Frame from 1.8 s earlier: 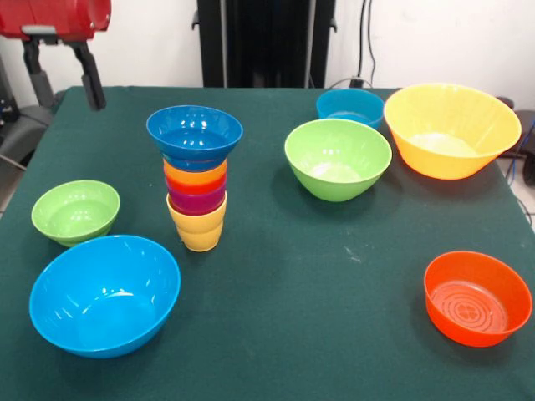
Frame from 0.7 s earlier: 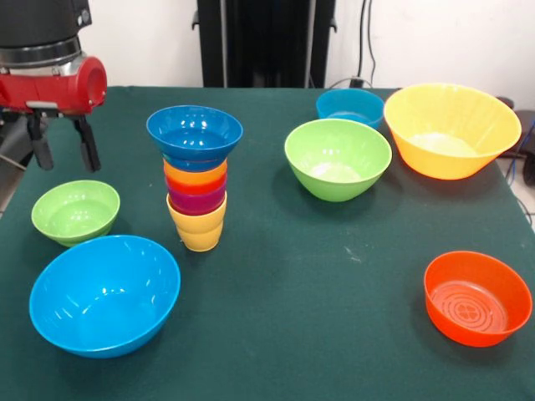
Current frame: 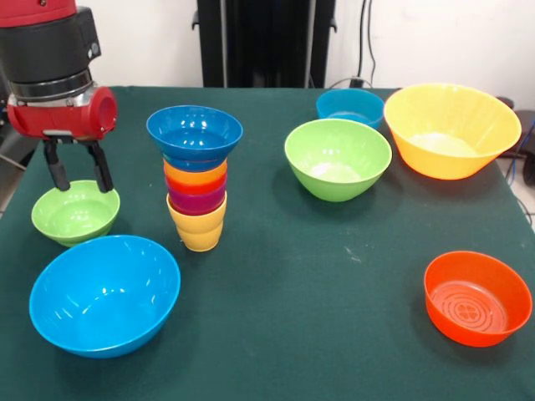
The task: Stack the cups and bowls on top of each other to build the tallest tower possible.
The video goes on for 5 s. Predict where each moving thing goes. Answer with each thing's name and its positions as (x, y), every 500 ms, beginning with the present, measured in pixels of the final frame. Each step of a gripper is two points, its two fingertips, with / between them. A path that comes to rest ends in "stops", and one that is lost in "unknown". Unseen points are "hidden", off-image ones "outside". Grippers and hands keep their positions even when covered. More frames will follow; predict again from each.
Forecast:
small green ribbed bowl: (76, 213) (76, 213) (76, 213) (76, 213) (72, 213) (67, 214) (65, 215) (64, 216) (66, 215) (81, 215) (84, 215)
gripper: (105, 192)/(75, 190) (102, 194)/(74, 192) (84, 194)/(56, 191) (81, 200)/(53, 197) (73, 214)/(46, 210) (68, 216)/(41, 212) (58, 212)/(31, 208) (42, 211)/(15, 206) (50, 219)/(23, 215) (69, 226)/(49, 223) (59, 224)/(58, 224)

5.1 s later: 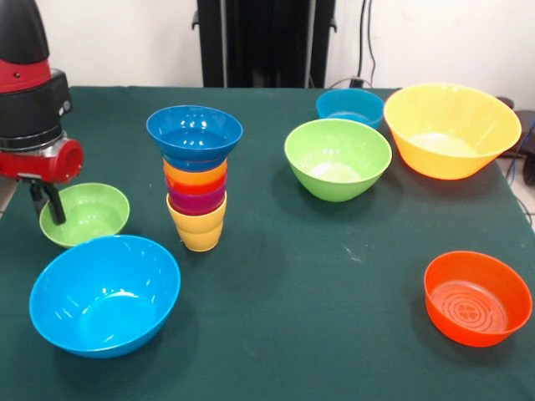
small green ribbed bowl: (84, 216) (64, 204) (37, 174) (30, 159) (29, 139) (38, 107) (45, 77) (55, 52) (67, 34) (86, 21) (101, 15)
gripper: (60, 224)/(58, 224) (34, 204)/(34, 204) outside outside outside outside (2, 74)/(2, 74) (12, 49)/(12, 49) (20, 26)/(20, 26) (36, 8)/(36, 8) (51, 4)/(51, 4)

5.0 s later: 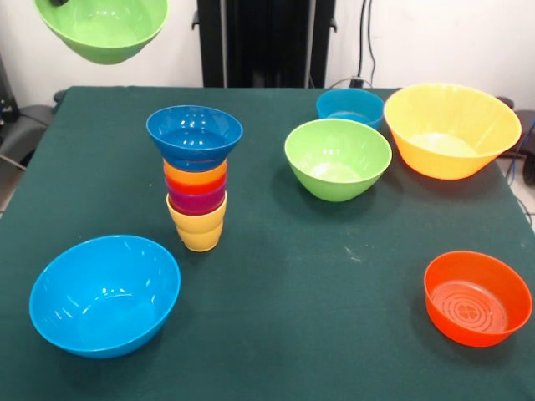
small green ribbed bowl: (101, 15) (117, 23) (135, 30) (144, 36) (153, 42) (173, 47) (208, 48) (232, 54) (247, 62) (251, 68) (248, 70)
gripper: (51, 3)/(51, 3) (67, 13)/(67, 13) (84, 22)/(84, 22) (93, 26)/(93, 26) (99, 32)/(99, 32) (115, 40)/(115, 40) (153, 41)/(153, 41) (179, 50)/(179, 50) (193, 56)/(193, 56) (196, 62)/(196, 62) (197, 65)/(197, 65)

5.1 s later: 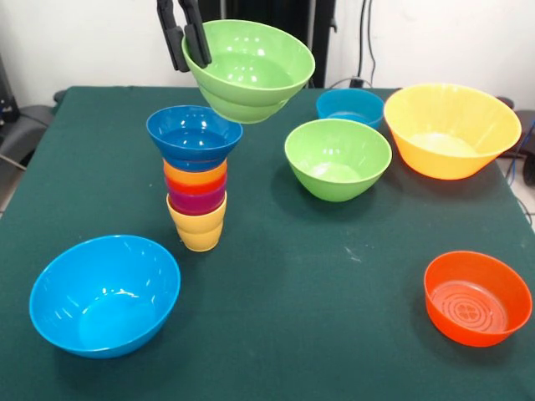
small green ribbed bowl: (247, 70) (238, 70) (222, 73) (214, 89) (208, 100) (208, 103) (204, 104) (200, 104) (199, 104) (198, 104) (202, 102)
gripper: (196, 66)/(196, 66) (188, 65)/(188, 65) (172, 69)/(172, 69) (167, 89)/(167, 89) (160, 100)/(160, 100) (163, 104)/(163, 104) (159, 103)/(159, 103) (155, 103)/(155, 103) (154, 103)/(154, 103) (153, 103)/(153, 103) (161, 103)/(161, 103)

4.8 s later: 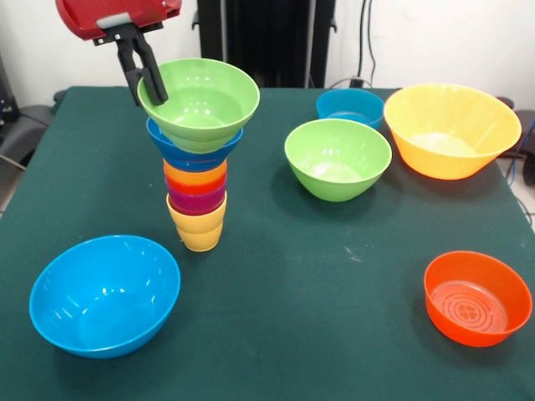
small green ribbed bowl: (198, 104) (209, 100) (203, 101) (177, 104) (166, 104) (172, 103) (187, 99) (199, 97) (206, 103) (214, 112) (210, 112)
gripper: (155, 103)/(155, 103) (171, 101)/(171, 101) (166, 101)/(166, 101) (132, 103)/(132, 103) (126, 103)/(126, 103) (133, 102)/(133, 102) (150, 99)/(150, 99) (165, 97)/(165, 97) (172, 105)/(172, 105) (179, 114)/(179, 114) (176, 114)/(176, 114)

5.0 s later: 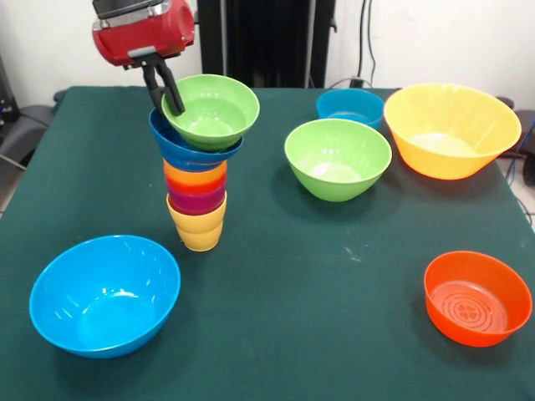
small green ribbed bowl: (210, 112) (204, 114) (199, 117) (194, 119) (193, 119) (192, 119) (197, 119) (201, 119) (194, 114) (184, 107) (187, 104)
small dark blue bowl: (196, 137) (194, 137) (190, 139) (186, 141) (186, 142) (184, 141) (187, 140) (191, 138) stops
gripper: (176, 114)/(176, 114) (169, 115)/(169, 115) (166, 122)/(166, 122) (160, 123)/(160, 123) (159, 124)/(159, 124) (157, 122)/(157, 122) (160, 122)/(160, 122) (166, 122)/(166, 122) (157, 117)/(157, 117) (144, 108)/(144, 108) (149, 106)/(149, 106)

